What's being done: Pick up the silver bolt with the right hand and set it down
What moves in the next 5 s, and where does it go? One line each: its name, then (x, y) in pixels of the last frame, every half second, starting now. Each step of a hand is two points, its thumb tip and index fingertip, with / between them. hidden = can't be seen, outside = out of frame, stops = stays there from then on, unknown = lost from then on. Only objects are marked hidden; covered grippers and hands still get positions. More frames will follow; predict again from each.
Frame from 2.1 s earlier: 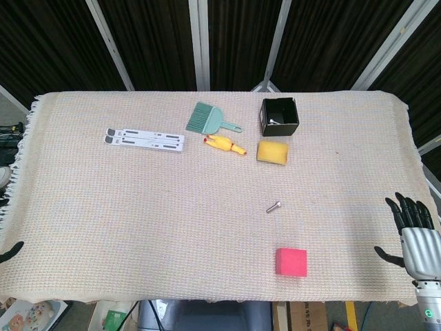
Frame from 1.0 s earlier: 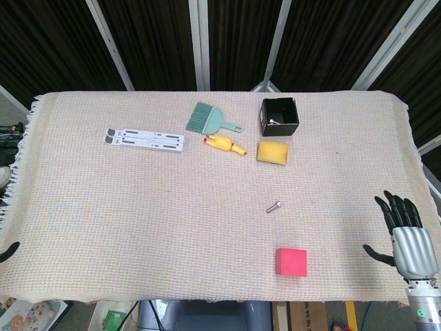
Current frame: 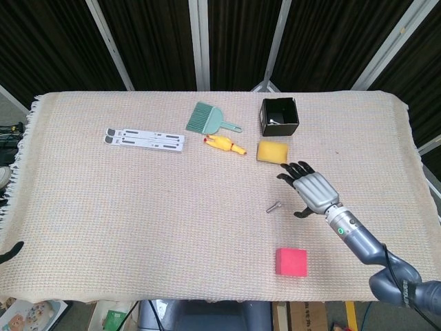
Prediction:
right robot hand: (294, 214)/(277, 177) (284, 212)/(268, 181) (279, 213)/(265, 187) (276, 213)/(265, 192) (270, 212)/(263, 197) (273, 213)/(267, 200) (272, 214)/(269, 204) (270, 214)/(267, 205) stops

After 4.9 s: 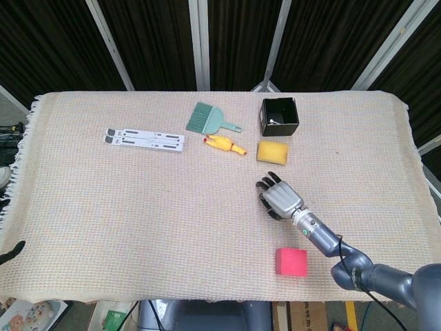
silver bolt: (274, 207) (274, 207) (274, 207) (274, 206) (275, 205) (273, 200) (276, 191) (282, 188) (284, 187) (285, 190) (286, 191)
right robot hand: (269, 212)/(268, 208) (269, 212)/(268, 208) (268, 212)/(268, 208) (268, 210)/(268, 206) (270, 208)/(271, 203) (269, 203)/(270, 197) (271, 193)/(273, 188) (278, 190)/(281, 185) (281, 189)/(284, 184) (281, 192)/(284, 187) (282, 193)/(284, 188)

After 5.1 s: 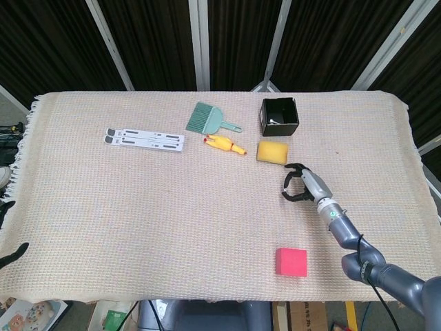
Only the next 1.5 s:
right robot hand: (283, 193)/(285, 188) (285, 193)/(283, 178) (305, 187)/(304, 158) (351, 209)/(356, 169)

